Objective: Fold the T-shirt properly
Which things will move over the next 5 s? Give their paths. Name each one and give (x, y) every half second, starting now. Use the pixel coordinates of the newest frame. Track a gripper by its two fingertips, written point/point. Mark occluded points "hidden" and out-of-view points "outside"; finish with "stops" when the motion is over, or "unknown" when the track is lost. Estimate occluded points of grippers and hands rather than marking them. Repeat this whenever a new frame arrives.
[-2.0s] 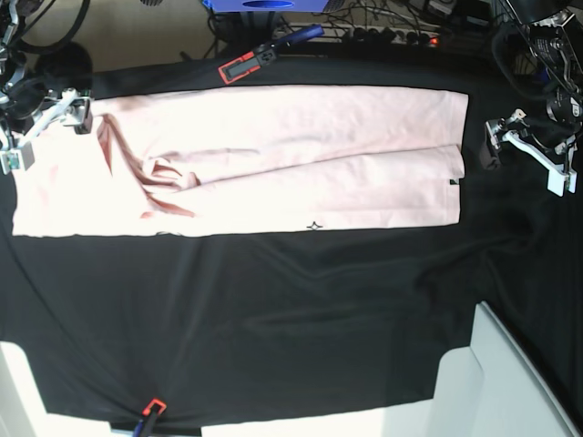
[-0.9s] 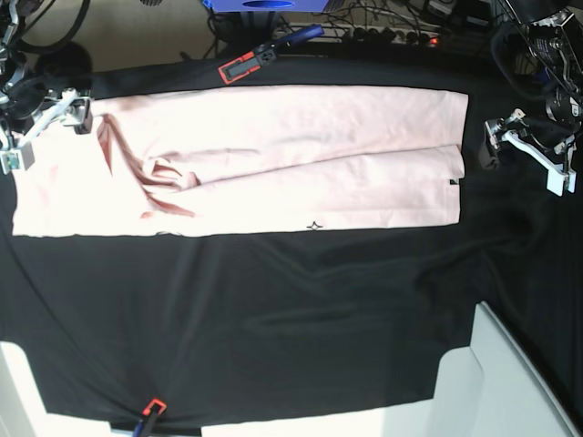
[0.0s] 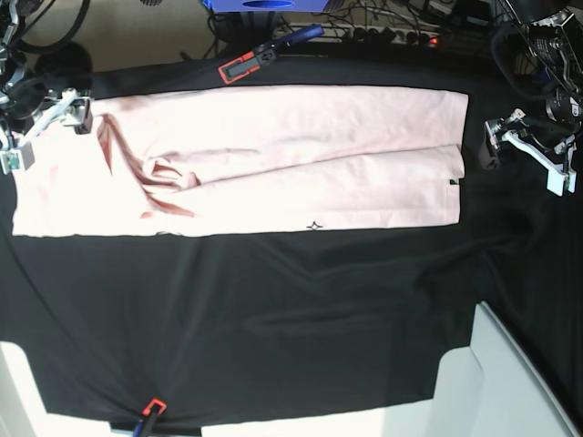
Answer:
robot's left gripper: (522, 153)/(482, 158) (522, 153)/(482, 158) (522, 152)/(481, 158) (521, 152)/(481, 158) (521, 151)/(480, 157) (515, 149)/(474, 155) (509, 151)/(468, 158) (503, 157)/(462, 164) (503, 154)/(462, 161) (503, 163)/(462, 170) (492, 158)/(452, 167)
robot's right gripper: (86, 126)/(42, 128) (86, 126)/(42, 128) (86, 126)/(42, 128) (86, 126)/(42, 128) (86, 126)/(42, 128) (86, 131)/(41, 132) (91, 130)/(47, 130) (93, 127)/(48, 127) (105, 126)/(61, 125) (109, 119)/(65, 118) (107, 130)/(61, 129)

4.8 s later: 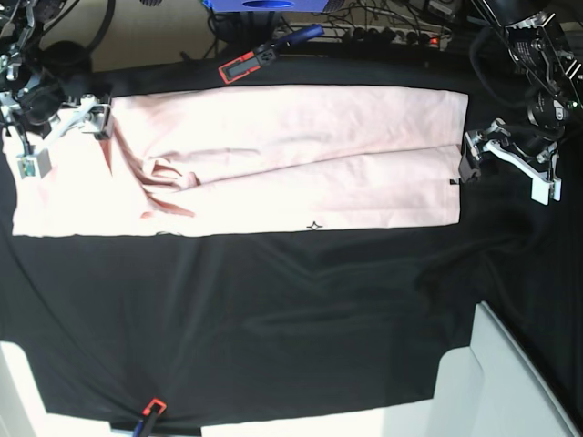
robot's left gripper: (503, 164)/(461, 172) (493, 159)/(453, 168) (493, 158)/(453, 167) (493, 155)/(453, 164) (487, 139)/(450, 154) (475, 163)/(436, 174) (469, 156)/(430, 170) (453, 152)/(442, 156) (453, 153)/(451, 154) (459, 147)/(436, 156) (487, 139)/(456, 155)
robot's right gripper: (106, 130)/(60, 129) (111, 129)/(65, 127) (111, 134)/(65, 132) (110, 145)/(65, 143) (115, 142)/(69, 140) (116, 141)/(70, 139) (116, 134)/(70, 132) stops

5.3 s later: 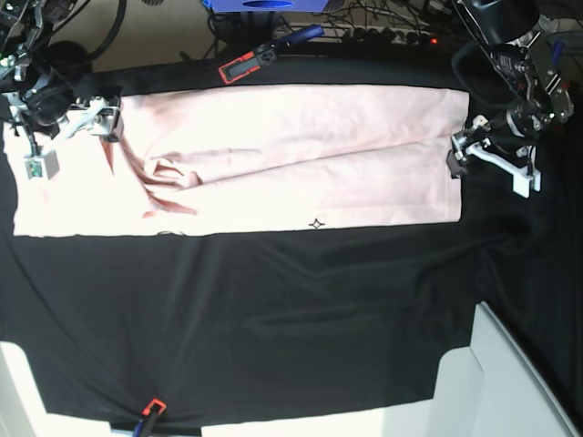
pale pink T-shirt: (234, 161) (234, 161) (237, 158) (239, 155) (240, 153) (235, 155) (224, 156) (209, 157) (202, 157) stops
robot's left gripper: (480, 147)/(447, 160) (456, 154)/(422, 167) (427, 164)/(389, 172) (395, 159)/(391, 160) (453, 163)/(448, 164) (453, 161)/(448, 161) (351, 155)/(345, 154) (314, 173)/(308, 172) (294, 178)/(288, 177) (262, 184)/(234, 173) (285, 236)/(251, 219)
robot's right gripper: (116, 133)/(70, 131) (116, 133)/(70, 131) (116, 133)/(70, 131) (116, 134)/(70, 132) (116, 135)/(70, 133) (116, 135)/(70, 133) (116, 135)/(70, 133) (116, 135)/(70, 133) (116, 135)/(70, 133) (115, 138)/(69, 135) (111, 146)/(65, 145)

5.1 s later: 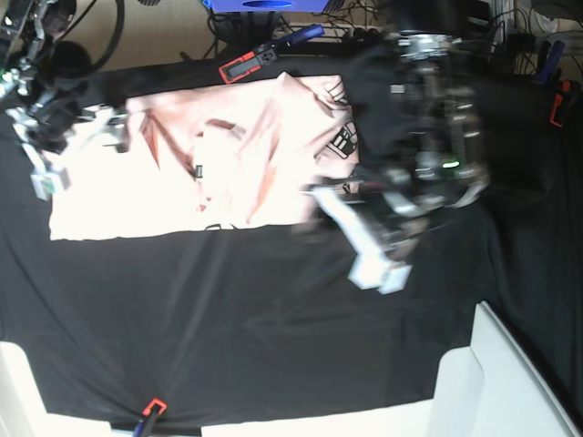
robot's left gripper: (333, 236)/(299, 225) (530, 155)/(529, 155) (562, 108)/(562, 108) (559, 107)/(559, 107) (553, 102)/(552, 102) (550, 100)/(550, 100) (550, 103)/(549, 103) stops
robot's right gripper: (125, 145)/(78, 148) (223, 168)/(174, 193) (245, 195)/(199, 217) (247, 181)/(203, 199) (227, 192)/(222, 194) (212, 218)/(207, 221) (216, 219)/(196, 228) (222, 167)/(167, 182) (242, 113)/(192, 125) (266, 99)/(219, 109) (275, 100)/(229, 111)

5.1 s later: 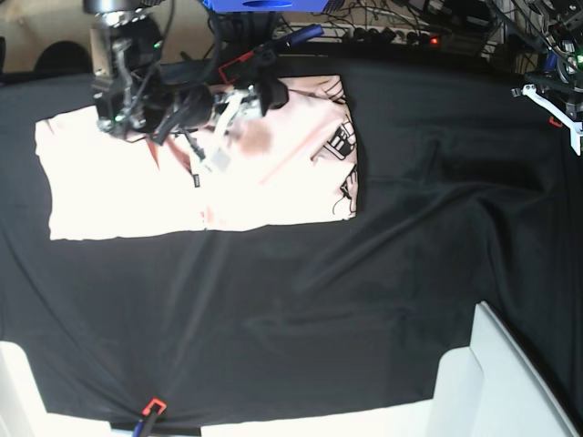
robot's right gripper: (279, 96)/(236, 104) (253, 101)/(251, 101) (225, 127)/(223, 127) (212, 127)/(211, 127) (195, 112)/(194, 112) (188, 115)/(186, 114) (183, 110)/(182, 109) (209, 119)/(176, 102) (97, 177)/(60, 157) (64, 179)/(31, 166) (77, 182)/(46, 174)

